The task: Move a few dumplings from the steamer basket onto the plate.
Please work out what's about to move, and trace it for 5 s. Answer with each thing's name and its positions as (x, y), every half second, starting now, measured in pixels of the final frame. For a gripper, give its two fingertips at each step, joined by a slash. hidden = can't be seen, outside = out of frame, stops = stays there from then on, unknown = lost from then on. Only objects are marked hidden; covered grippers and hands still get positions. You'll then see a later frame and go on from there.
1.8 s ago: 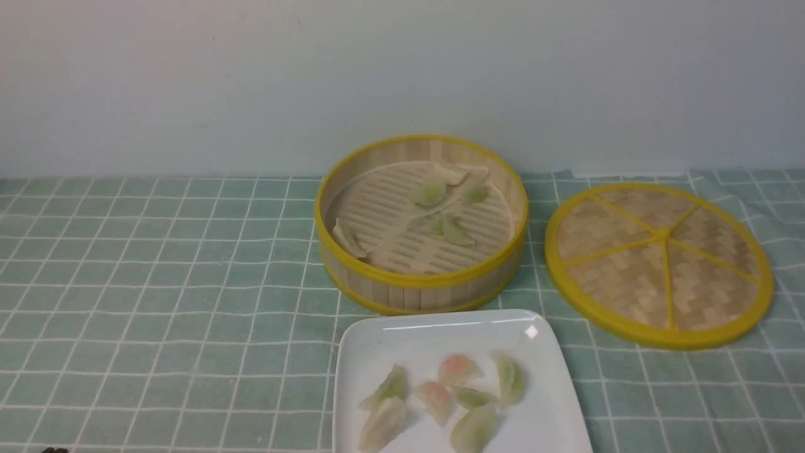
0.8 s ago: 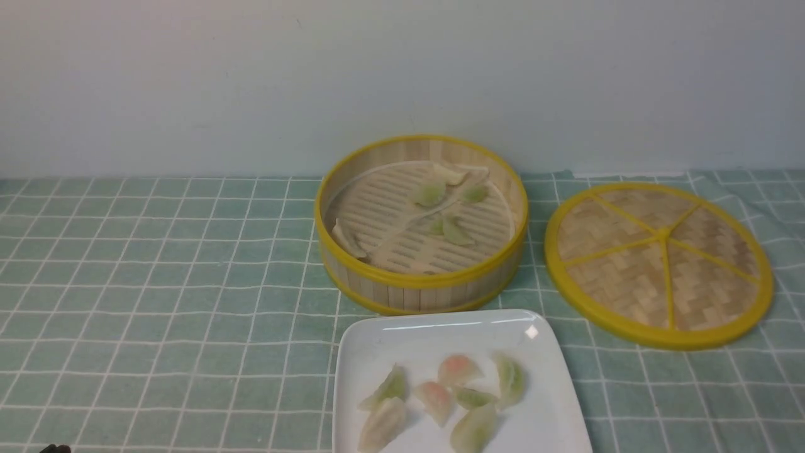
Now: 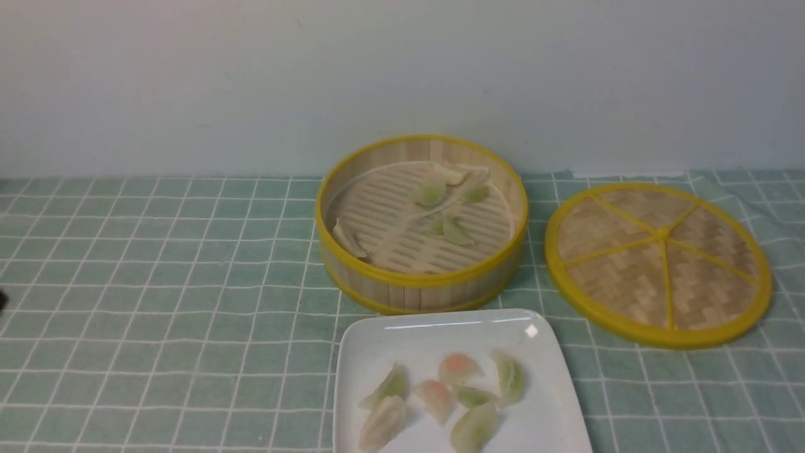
white dumpling: (348, 239) (348, 239) (348, 239) (349, 232) (350, 213) (351, 194) (406, 179) (425, 338) (413, 360) stops
robot's left gripper: outside (204, 261)/(204, 261) (327, 197)/(327, 197) (338, 203)/(363, 216) (352, 237)/(372, 252) (363, 193)/(367, 196) (419, 158)/(424, 160) (447, 333)/(452, 337) (440, 313)/(464, 333) (307, 177)/(307, 177) (125, 272)/(125, 272)
robot's right gripper: outside outside outside outside outside outside outside outside outside (618, 178)/(618, 178) (449, 204)/(463, 193)

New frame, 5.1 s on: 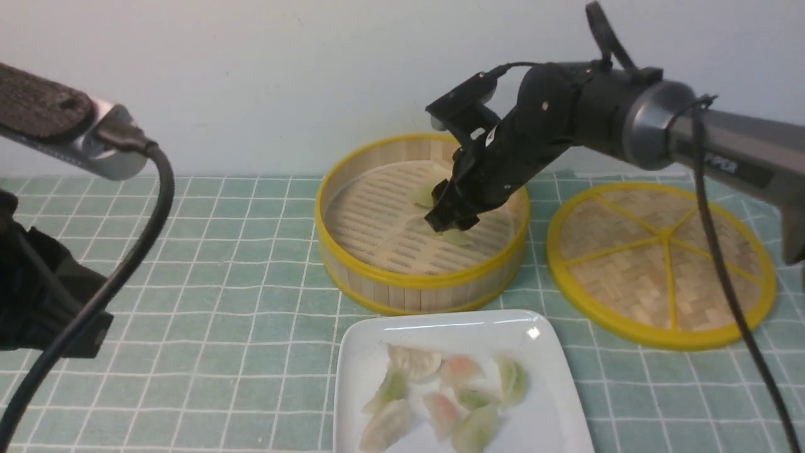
green dumpling: (457, 232) (475, 209) (509, 193) (510, 386) (517, 430) stops
robot's left gripper: (101, 296)/(101, 296) (57, 313)/(57, 313) (65, 294)/(65, 294) (67, 303)/(67, 303) (68, 303)/(68, 303) (119, 241)/(119, 241) (167, 201)/(167, 201) (31, 279)/(31, 279) outside outside outside
robot's right gripper: (438, 221)/(459, 205) (449, 240)/(461, 231) (488, 170)/(504, 161) (495, 401)/(511, 387) (519, 411)/(548, 387) outside outside outside stops

